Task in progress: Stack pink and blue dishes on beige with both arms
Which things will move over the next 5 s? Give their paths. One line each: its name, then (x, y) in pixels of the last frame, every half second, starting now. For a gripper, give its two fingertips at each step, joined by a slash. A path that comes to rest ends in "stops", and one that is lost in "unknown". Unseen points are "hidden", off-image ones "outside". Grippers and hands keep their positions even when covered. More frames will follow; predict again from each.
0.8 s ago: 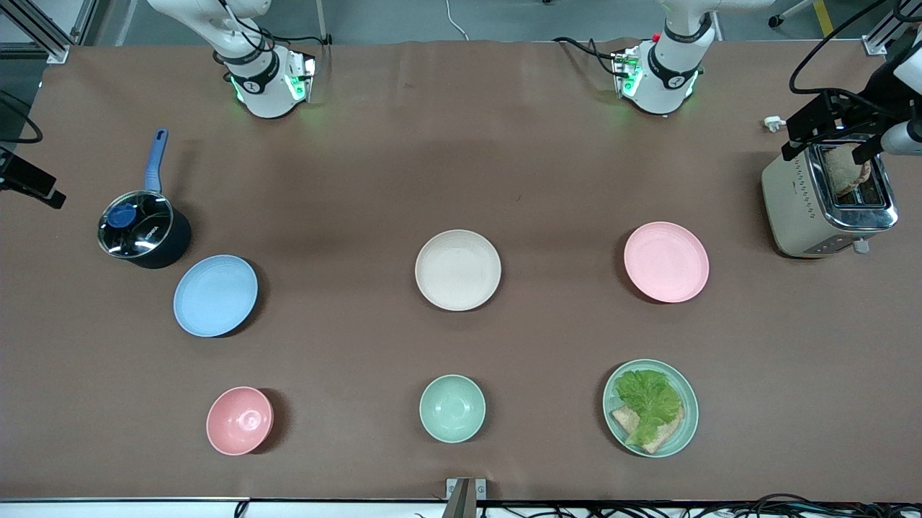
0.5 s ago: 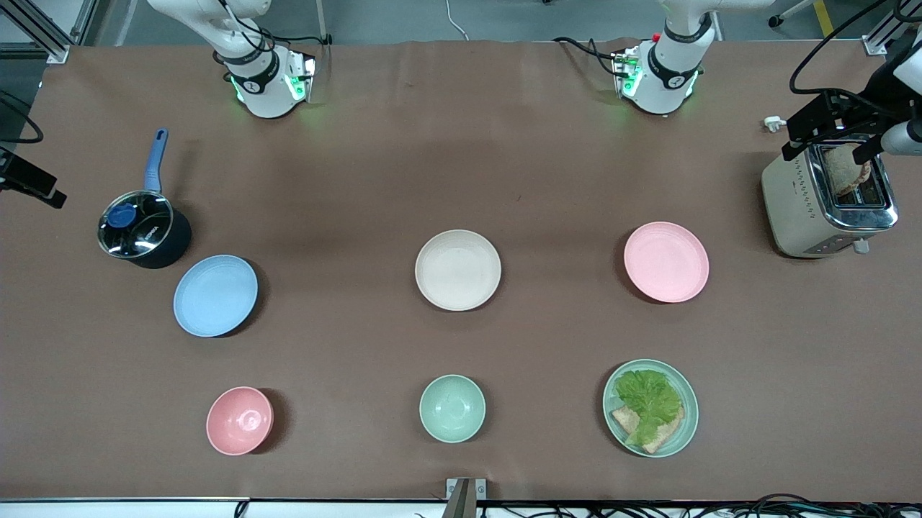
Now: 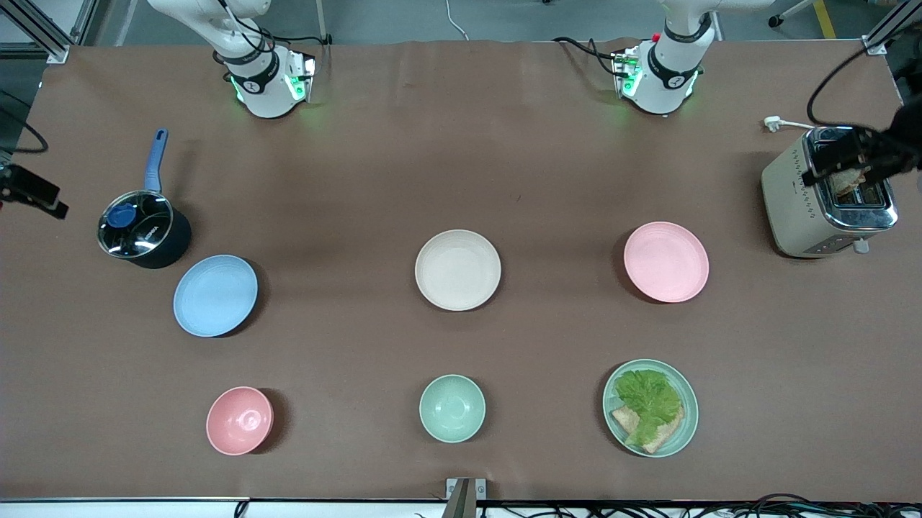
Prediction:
pink plate: (666, 262) (666, 262) (666, 262) (666, 262) (665, 264) (641, 266) (574, 265) (507, 263) (474, 278) (461, 271) (460, 270)
blue plate: (216, 295) (216, 295) (216, 295) (216, 295) (216, 295) (218, 295) (224, 293) (230, 292) (315, 280) (365, 273) (419, 264)
robot's left gripper: (806, 181)/(863, 180) (741, 252)/(783, 249) (708, 264)/(741, 262) (692, 262)/(716, 260) (691, 262)/(704, 261) (704, 266)/(706, 266) (640, 257)/(642, 257) (545, 254)/(547, 253) (509, 265)/(511, 265) (495, 266)/(514, 259) (544, 282)/(585, 272)
robot's right gripper: (2, 210)/(63, 213) (82, 291)/(120, 290) (139, 304)/(168, 299) (165, 298)/(185, 295) (179, 293)/(191, 292) (185, 293)/(189, 293) (174, 294)/(176, 294) (181, 283)/(183, 283) (273, 267)/(275, 268) (324, 261)/(326, 262) (377, 255)/(379, 256)

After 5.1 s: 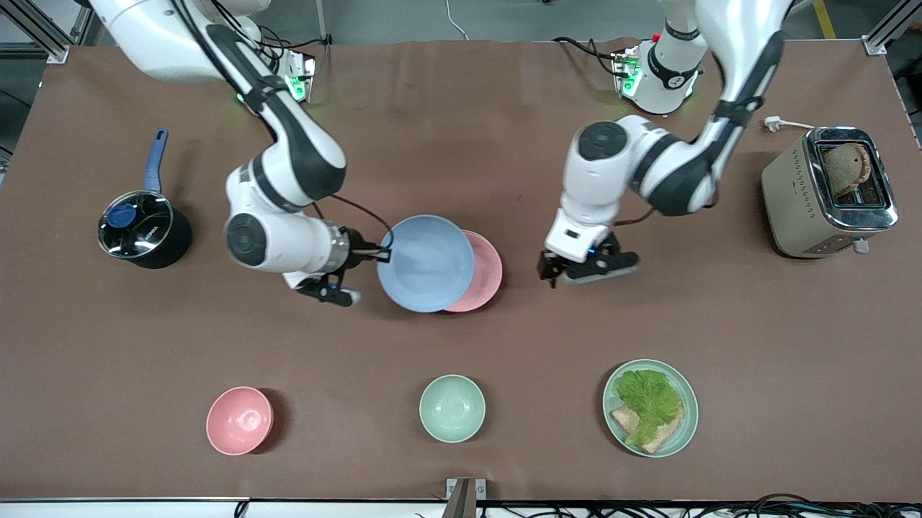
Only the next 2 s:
blue plate: (426, 263) (453, 251) (457, 256) (458, 266) (458, 266)
robot's left gripper: (552, 284)/(594, 275) (661, 266)/(711, 266) (793, 225)/(856, 226) (844, 179)/(915, 180) (845, 175)/(916, 176)
robot's right gripper: (383, 252)/(385, 252) (416, 237)/(418, 237) (417, 240)/(422, 241) (389, 233)/(421, 239) (232, 215)/(280, 228)

